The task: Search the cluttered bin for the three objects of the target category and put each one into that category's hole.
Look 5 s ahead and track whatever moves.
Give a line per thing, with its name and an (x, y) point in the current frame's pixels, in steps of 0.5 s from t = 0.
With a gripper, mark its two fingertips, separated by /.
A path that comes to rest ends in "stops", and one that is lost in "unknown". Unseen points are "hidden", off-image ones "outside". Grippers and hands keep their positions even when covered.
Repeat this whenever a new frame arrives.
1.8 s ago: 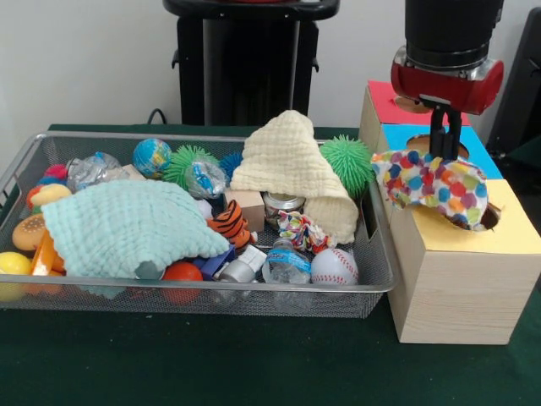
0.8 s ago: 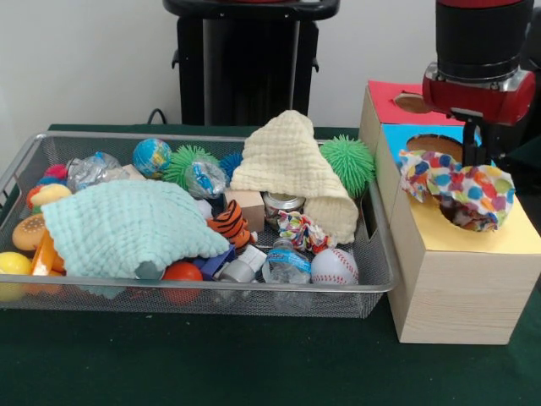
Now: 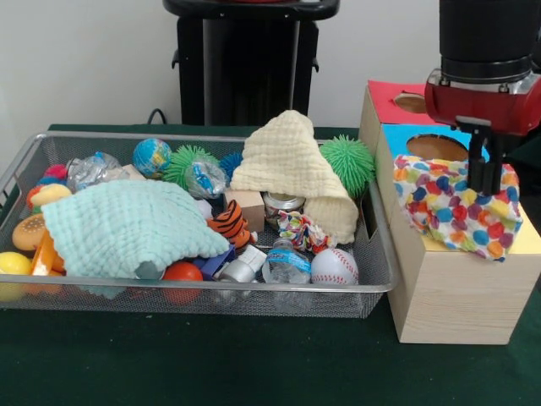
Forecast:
polka-dot crumpled paper: (458, 206) (435, 217) (424, 229) (427, 231) (427, 230) (428, 223) (449, 202) (462, 203) (464, 212) stops
gripper: (477, 188)/(477, 188) (443, 207)/(443, 207) (411, 217)/(411, 217) (409, 219)/(409, 219) (413, 218)/(412, 218) (425, 206)/(425, 206) (464, 195)/(464, 195) (473, 207)/(473, 207) (458, 238)/(458, 238) (447, 246)/(447, 246) (443, 248)/(443, 248)

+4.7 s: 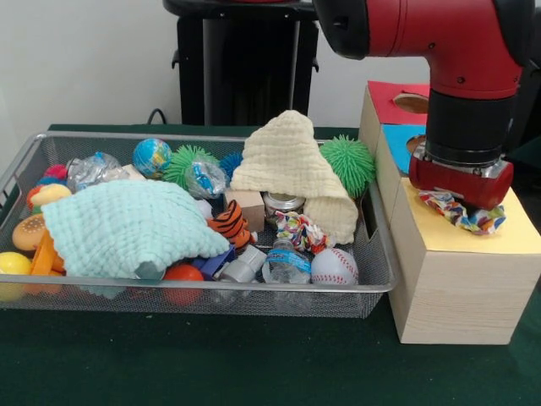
polka-dot crumpled paper: (464, 215) (464, 213) (463, 210) (462, 208) (463, 207) (467, 208) (470, 209) (472, 210) stops
gripper: (445, 248)/(445, 248) (443, 244)/(443, 244) (446, 197)/(446, 197) (408, 163)/(408, 163) (387, 172)/(387, 172) (419, 202)/(419, 202) (428, 203)/(428, 203) (435, 209)/(435, 209) (438, 209)/(438, 209) stops

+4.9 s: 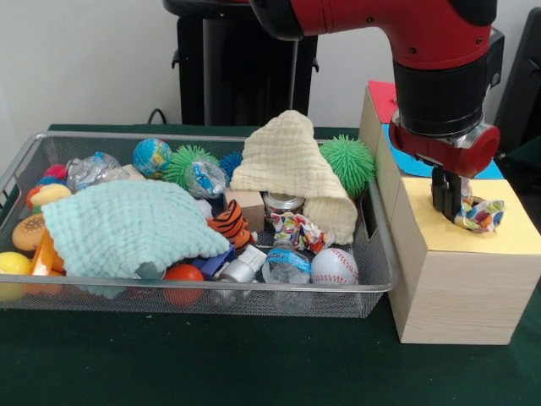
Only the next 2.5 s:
gripper: (440, 210)/(440, 210) (460, 199)/(460, 199) (511, 171)/(511, 171) (513, 184)/(513, 184) (472, 199)/(472, 199) (461, 200)/(461, 200)

